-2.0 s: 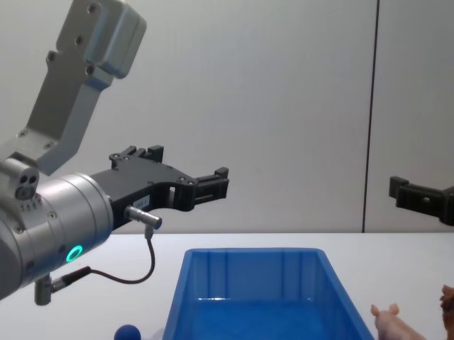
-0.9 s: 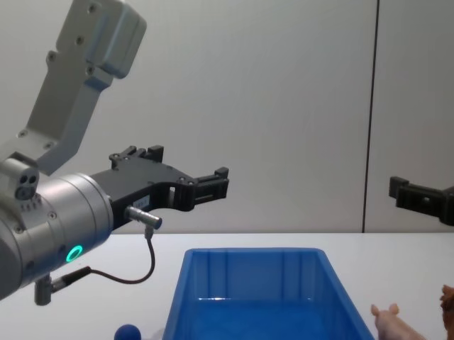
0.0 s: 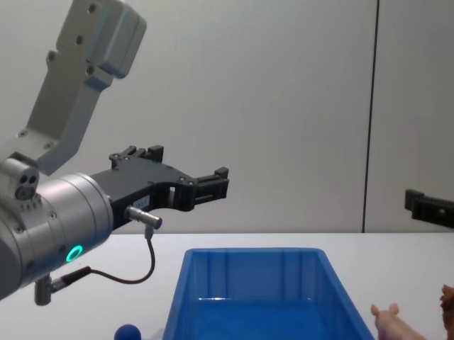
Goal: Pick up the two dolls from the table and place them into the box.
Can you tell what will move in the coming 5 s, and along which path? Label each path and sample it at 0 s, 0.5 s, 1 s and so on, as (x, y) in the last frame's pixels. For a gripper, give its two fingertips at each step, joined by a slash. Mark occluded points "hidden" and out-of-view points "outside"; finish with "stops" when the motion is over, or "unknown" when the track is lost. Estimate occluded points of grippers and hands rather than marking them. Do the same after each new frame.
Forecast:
brown toy lion: (450, 320) (450, 320) (450, 320) (450, 320) (450, 320) (431, 300) (399, 265) (367, 231) (347, 252) (331, 287) (315, 322)
robot's right gripper: (407, 199)/outside (426, 236)/outside (438, 280)/outside (441, 324)/outside outside outside (439, 271)/outside (376, 231)/(394, 228) (308, 248)/(326, 244) (280, 253)/(322, 244) (312, 242)/(371, 231)

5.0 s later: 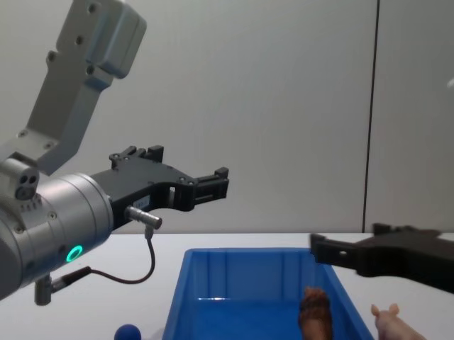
pink toy pig: (399, 333) (399, 333) (399, 333) (399, 333) (400, 327) (386, 297) (348, 243) (288, 280) (249, 322) (243, 324) (243, 324)
robot's right gripper: (312, 242)/(371, 231) (367, 263)/(431, 252) (382, 308)/(447, 298) outside/(439, 337) outside (390, 306)/(414, 301) (349, 235)/(372, 232) (297, 224)/(329, 221) (288, 218)/(346, 213) (348, 208)/(412, 203) (392, 208)/outside

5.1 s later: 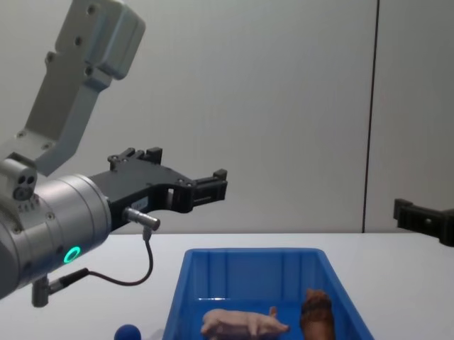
blue chess pawn: (128, 336) (128, 336) (128, 336) (128, 336) (128, 336) hidden (128, 336) (129, 331) (133, 303) (138, 275) (179, 304)
robot's left gripper: (157, 155)/(218, 177) (134, 176)/(195, 197) (105, 206)/(164, 226) (99, 240)/(155, 261) (92, 275)/(146, 300) (97, 297)/(149, 323) (104, 312)/(153, 337) (121, 323)/(145, 337) (133, 319)/(145, 326) (131, 254)/(140, 259) (157, 194)/(164, 197)
robot's right gripper: (396, 208)/outside (407, 208)/outside (411, 208)/outside stops

